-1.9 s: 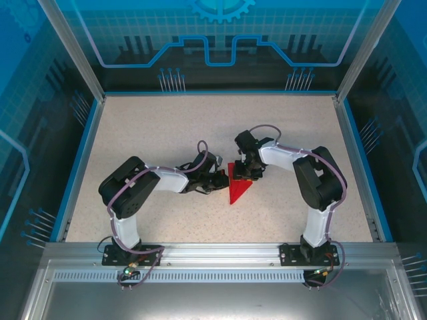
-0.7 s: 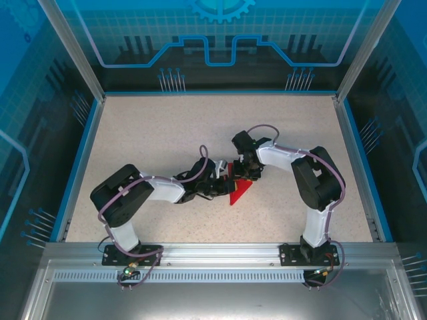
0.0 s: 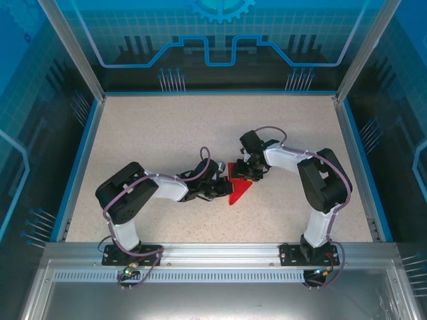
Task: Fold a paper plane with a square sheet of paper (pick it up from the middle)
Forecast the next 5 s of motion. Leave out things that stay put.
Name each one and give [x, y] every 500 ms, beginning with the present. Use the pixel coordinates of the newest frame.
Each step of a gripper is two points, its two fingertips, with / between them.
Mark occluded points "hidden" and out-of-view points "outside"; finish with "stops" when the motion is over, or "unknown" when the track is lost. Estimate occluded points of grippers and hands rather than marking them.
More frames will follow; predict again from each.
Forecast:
red folded paper: [240, 180] [239, 180] [238, 179] [238, 180] [238, 180] [238, 179] [238, 179] [236, 180] [225, 183] stops
robot's left gripper: [232, 190]/[232, 190] [232, 191]/[232, 191] [232, 191]/[232, 191] [233, 188]/[233, 188] [233, 187]/[233, 187] [231, 189]/[232, 189] [231, 190]/[231, 189] [228, 187]/[230, 187] [204, 169]/[212, 166] [207, 180]/[211, 178] [214, 180]/[215, 180]
robot's right gripper: [235, 178]/[245, 180] [234, 178]/[243, 180] [236, 178]/[243, 179] [236, 178]/[244, 179] [234, 179]/[244, 180] [234, 179]/[244, 180] [234, 179]/[244, 180] [234, 178]/[244, 181] [221, 179]/[230, 184] stops

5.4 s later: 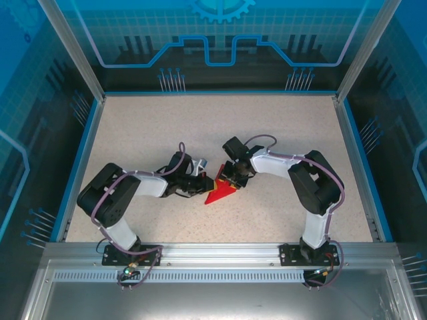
robot's right gripper: [223, 180]/[231, 185] [224, 181]/[231, 185] [223, 181]/[231, 185] [223, 182]/[231, 185] [223, 174]/[232, 178] [215, 178]/[216, 178] [216, 180]/[216, 180] [222, 179]/[222, 179] [246, 163]/[246, 163] [223, 181]/[223, 181] [222, 181]/[222, 181]

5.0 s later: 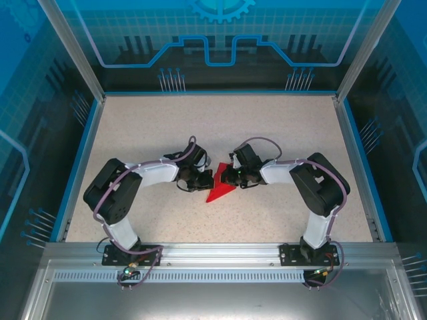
robot's left gripper: [212, 188]/[212, 188] [218, 186]/[218, 186] [215, 194]/[215, 194] [213, 196]/[213, 196] [207, 203]/[207, 203] [212, 187]/[212, 187] [213, 190]/[213, 190] [211, 196]/[211, 196] [211, 196]/[211, 196] [215, 193]/[215, 193] [211, 197]/[211, 197]
robot's right gripper: [222, 181]/[222, 181] [223, 180]/[223, 180] [223, 180]/[223, 180] [223, 180]/[223, 180] [223, 180]/[223, 180] [222, 180]/[222, 180] [222, 180]/[222, 180] [221, 181]/[222, 181] [216, 188]/[216, 188] stops

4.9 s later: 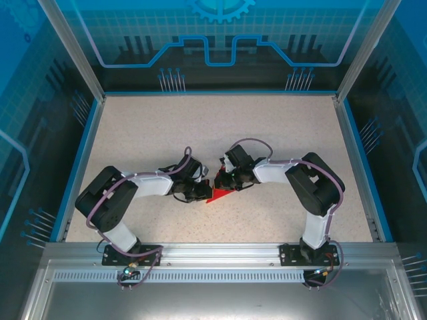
red folded paper: [226, 181] [226, 181] [226, 181] [226, 181] [226, 181] [226, 181] [223, 178] [221, 170] [221, 147] [216, 148] [206, 157]
robot's left gripper: [211, 197]/[211, 197] [211, 197]/[211, 197] [211, 198]/[211, 198] [211, 197]/[211, 197] [209, 188]/[215, 187] [191, 181]/[209, 177] [181, 179]/[201, 171] [189, 178]/[204, 167] [209, 163]/[215, 152] [214, 154]/[214, 151] [208, 159]/[208, 159]
robot's right gripper: [216, 187]/[216, 187] [215, 187]/[216, 188] [222, 182]/[222, 182] [241, 163]/[241, 163] [237, 167]/[245, 171] [223, 179]/[230, 183] [220, 175]/[224, 178] [218, 165]/[219, 165] [220, 140]/[220, 141] [217, 142]/[217, 143] [230, 145]/[240, 152]

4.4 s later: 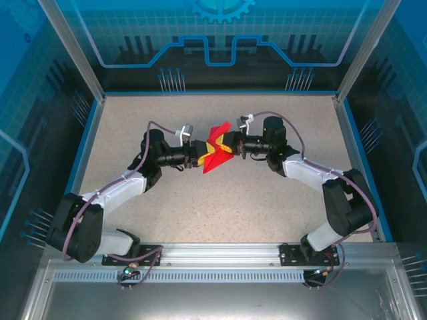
red folded paper: [218, 147] [208, 155] [199, 163] [203, 168] [209, 173] [209, 173] [213, 173] [218, 174] [223, 175] [226, 175] [227, 175]
robot's left gripper: [213, 154]/[214, 150] [210, 159]/[210, 159] [195, 165]/[195, 165] [205, 171]/[214, 173] [180, 162]/[202, 155] [155, 175]/[175, 164] [159, 173]/[179, 162] [171, 178]/[189, 166] [197, 183]/[210, 175] [214, 186]/[220, 182] [216, 184]/[222, 180]
robot's right gripper: [217, 142]/[217, 142] [224, 145]/[232, 152] [248, 158]/[265, 165] [257, 169]/[276, 176] [225, 181]/[243, 183] [187, 180]/[204, 180] [202, 190]/[217, 185] [214, 183]/[228, 181] [222, 178]/[234, 182] [225, 176]/[235, 181] [227, 176]/[236, 181]

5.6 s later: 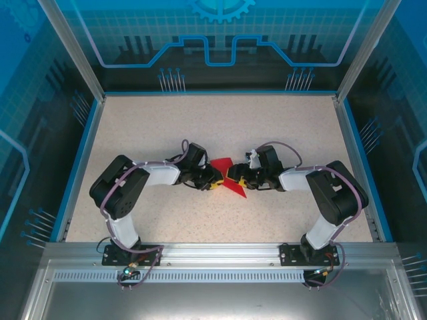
robot's left gripper: [220, 184]/[222, 182] [223, 181]/[223, 181] [223, 182]/[223, 182] [222, 182]/[222, 182] [221, 182]/[221, 182] [220, 181]/[220, 181] [220, 181]/[220, 181] [220, 182]/[220, 182] [220, 181]/[220, 181] [202, 174]/[212, 164] [203, 179]/[210, 171]
robot's right gripper: [227, 176]/[235, 181] [229, 172]/[242, 172] [225, 191]/[239, 176] [223, 190]/[232, 177] [223, 185]/[229, 177] [225, 185]/[228, 181] [223, 184]/[227, 180] [222, 185]/[227, 179] [223, 182]/[227, 178] [226, 180]/[226, 180] [229, 177]/[229, 177]

